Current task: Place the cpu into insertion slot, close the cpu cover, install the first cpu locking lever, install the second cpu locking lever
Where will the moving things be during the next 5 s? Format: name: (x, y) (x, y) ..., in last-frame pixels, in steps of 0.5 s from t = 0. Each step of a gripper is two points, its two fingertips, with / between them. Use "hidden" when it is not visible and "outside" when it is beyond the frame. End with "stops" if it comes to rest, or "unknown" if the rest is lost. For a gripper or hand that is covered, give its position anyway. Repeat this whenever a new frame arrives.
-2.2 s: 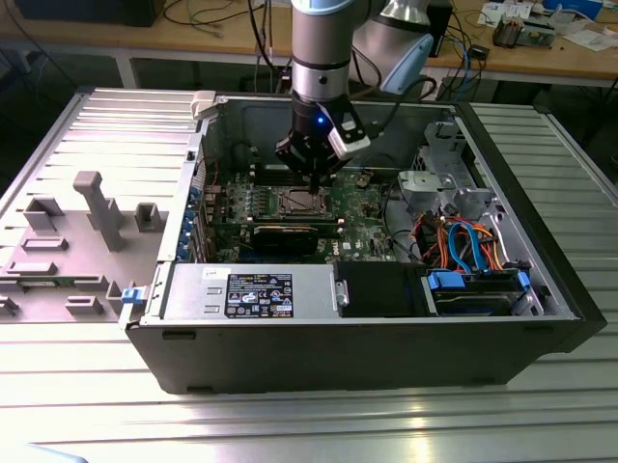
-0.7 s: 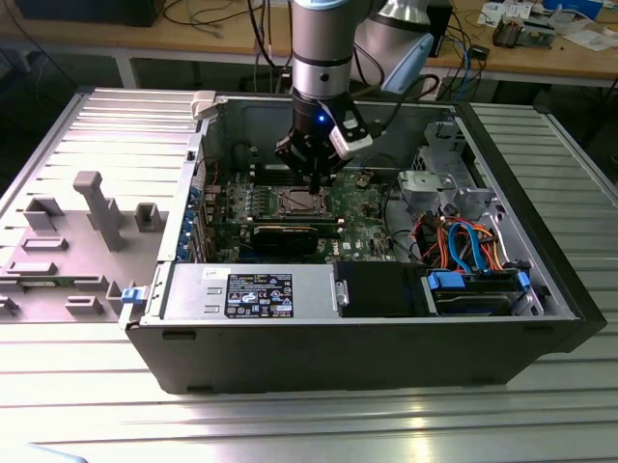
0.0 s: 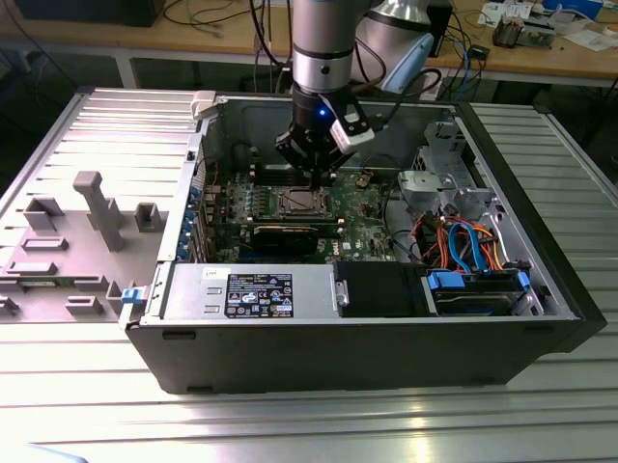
metal cpu locking lever: (322, 202) (322, 202) (322, 202) (320, 202) (318, 202) (314, 202) (312, 202) (310, 203) stops
gripper: (314, 192)/(314, 192) (314, 197)/(314, 197) (314, 201)/(313, 201) (314, 206)/(313, 206) (307, 208)/(307, 208) (304, 210)/(303, 210) (302, 214)/(301, 214) (300, 214)/(300, 214) (295, 214)/(295, 214) stops

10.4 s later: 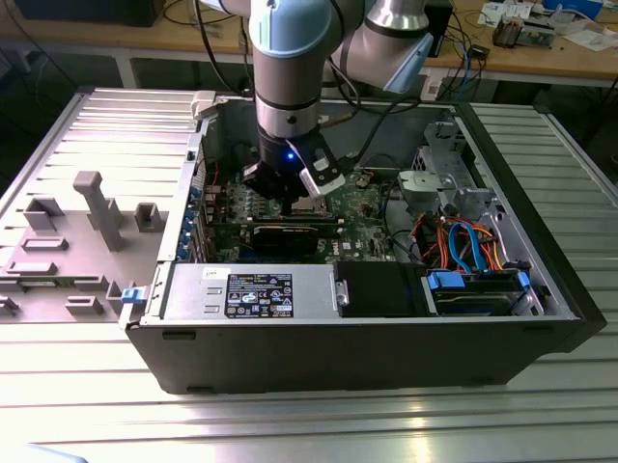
gripper: (286, 215)/(285, 215) (285, 216)/(285, 216) (284, 217)/(283, 217) (282, 218)/(281, 218) (278, 219)/(277, 219) (277, 219)/(277, 219) stops

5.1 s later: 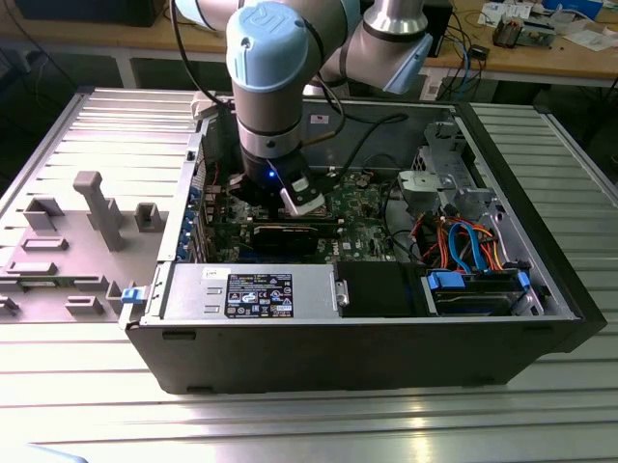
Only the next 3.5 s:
gripper: (273, 219)/(273, 219) (273, 219)/(272, 219) (273, 218)/(272, 218) (273, 217)/(272, 217) (273, 216)/(272, 216) (273, 211)/(272, 211) stops

